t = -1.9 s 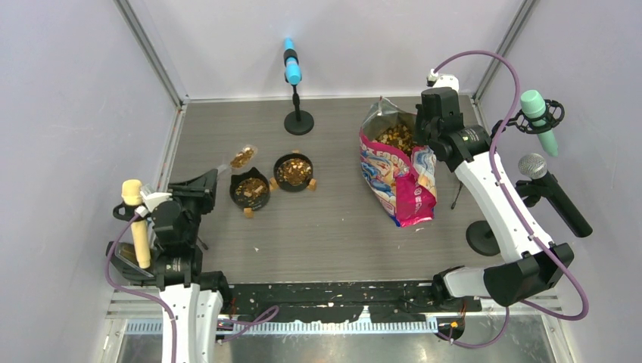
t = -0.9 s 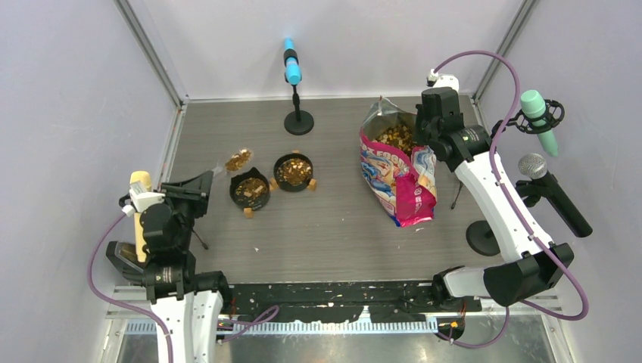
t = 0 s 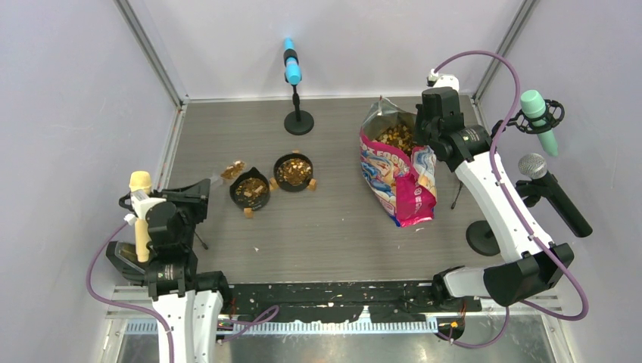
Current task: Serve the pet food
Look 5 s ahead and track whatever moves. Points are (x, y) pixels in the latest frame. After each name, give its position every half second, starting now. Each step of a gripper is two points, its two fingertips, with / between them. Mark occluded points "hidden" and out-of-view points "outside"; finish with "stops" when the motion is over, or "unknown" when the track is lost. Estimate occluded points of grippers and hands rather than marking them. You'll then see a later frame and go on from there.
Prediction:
clear plastic scoop: (229, 173) (230, 178) (232, 184) (229, 187) (226, 188) (228, 182) (223, 171) (239, 145) (271, 135) (306, 134) (318, 136)
robot's left gripper: (206, 186)/(206, 180) (208, 188)/(209, 182) (210, 191)/(212, 186) (209, 193)/(212, 188) (208, 189)/(211, 183) (216, 181)/(221, 178) (214, 171)/(220, 169) (220, 145)/(225, 142) (260, 126)/(265, 123) (291, 123)/(296, 120) (306, 124)/(310, 121)

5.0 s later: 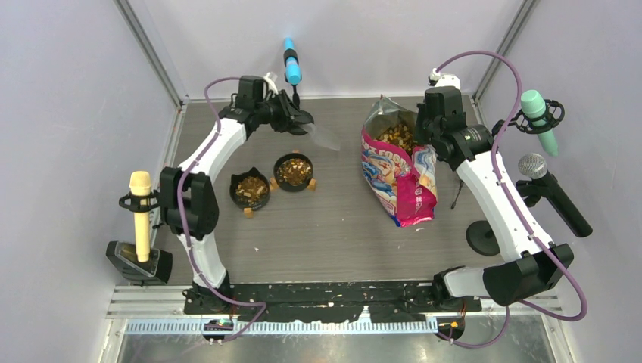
clear plastic scoop: (319, 136) (304, 137) (304, 141) (296, 144) (284, 145) (283, 144) hidden (283, 144) stops
robot's left gripper: (304, 123)/(308, 121) (286, 127)/(289, 123) (286, 130)/(289, 125) (269, 146)/(280, 136) (253, 140)/(273, 130) (305, 133)/(327, 136) (367, 147)/(389, 162) (385, 153)/(414, 167) (387, 168)/(415, 178) (392, 161)/(419, 168) (406, 164)/(406, 164)

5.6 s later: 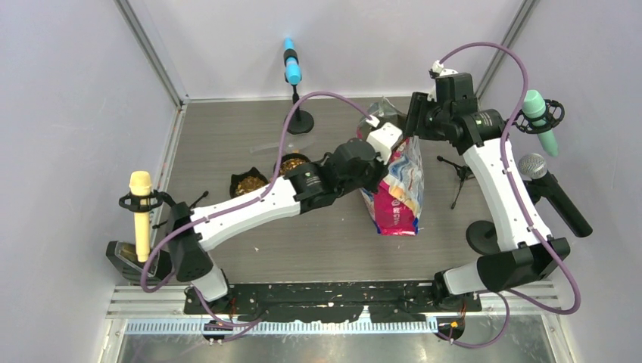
pink and white pet food bag: (391, 168) (387, 181) (384, 189) (384, 189) (382, 186) (377, 178) (373, 173) (372, 176) (373, 171) (377, 161) (376, 162)
robot's left gripper: (389, 173)/(389, 173) (370, 182)/(370, 182) (366, 189)/(366, 189) (366, 189)/(366, 189) (363, 186)/(363, 186) (341, 166)/(341, 166) (339, 157)/(339, 157) (336, 163)/(336, 163) (339, 154)/(339, 154) (352, 128)/(352, 128) (339, 135)/(339, 135)
robot's right gripper: (406, 129)/(423, 131) (395, 123)/(418, 124) (392, 122)/(412, 121) (395, 133)/(411, 132) (404, 128)/(405, 128) (414, 127)/(414, 127) (416, 123)/(424, 124) (382, 115)/(406, 104) (374, 123)/(391, 100) (403, 110)/(432, 94) (404, 118)/(434, 111)

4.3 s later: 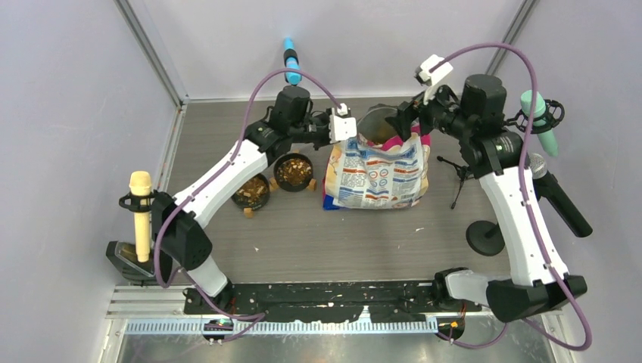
pink and white pet food bag: (377, 161) (377, 161) (370, 163) (369, 161) (369, 160) (369, 160) (366, 163) (358, 169) (350, 174) stops
black cat-ear bowl: (250, 191) (250, 191) (250, 191) (250, 191) (250, 191) (250, 191) (248, 190) (242, 189) (236, 187) stops
round black bowl: (293, 171) (293, 171) (293, 171) (293, 171) (293, 171) (293, 171) (292, 174) (288, 180) (283, 185) stops
robot's left gripper: (349, 134)/(349, 134) (346, 129)/(346, 129) (334, 137)/(334, 138) (326, 100)/(335, 132) (321, 111)/(330, 140) (323, 118)/(332, 143) (331, 133)/(333, 136) (323, 151)/(323, 151) (305, 163)/(305, 163) (297, 155)/(301, 170) (276, 132)/(290, 146)
robot's right gripper: (388, 119)/(412, 99) (404, 111)/(434, 100) (381, 132)/(405, 114) (375, 120)/(397, 98) (399, 143)/(416, 116) (402, 137)/(418, 113) (399, 136)/(417, 110) (379, 137)/(396, 110) (351, 134)/(361, 103) (350, 127)/(364, 98) (361, 101)/(385, 81)

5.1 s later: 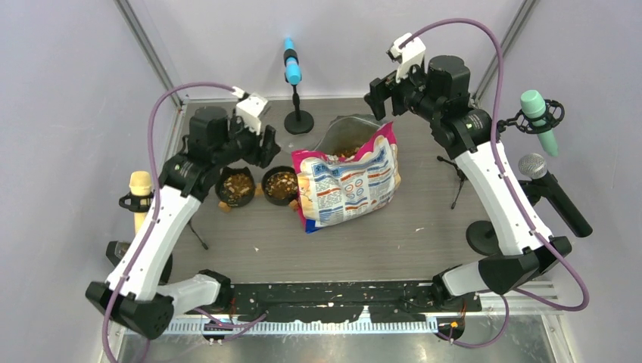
round black bowl: (281, 185) (281, 185) (281, 185) (281, 185) (281, 184) (281, 181) (281, 179) (281, 177) (281, 175) stops
robot's left gripper: (264, 137)/(280, 147) (252, 183)/(254, 183) (262, 198)/(262, 198) (262, 197)/(262, 197) (261, 191)/(261, 191) (262, 175)/(262, 175) (265, 173)/(265, 173) (281, 159)/(292, 159) (281, 135)/(289, 147) (307, 153)/(310, 166) (308, 155)/(311, 163)
robot's right gripper: (367, 98)/(393, 81) (385, 90)/(414, 85) (386, 92)/(416, 87) (402, 95)/(434, 90) (409, 98)/(442, 93) (409, 98)/(442, 93) (406, 100)/(439, 94) (381, 114)/(411, 100) (367, 123)/(390, 102) (365, 144)/(380, 118) (385, 146)/(395, 118)

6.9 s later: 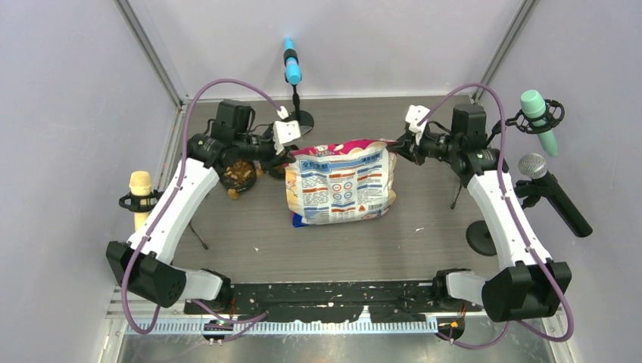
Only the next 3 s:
robot's right gripper: (390, 145)/(390, 145) (392, 148)/(392, 147) (392, 148)/(394, 144) (352, 152)/(359, 117) (339, 153)/(339, 123) (350, 151)/(347, 132) (357, 143)/(357, 142)

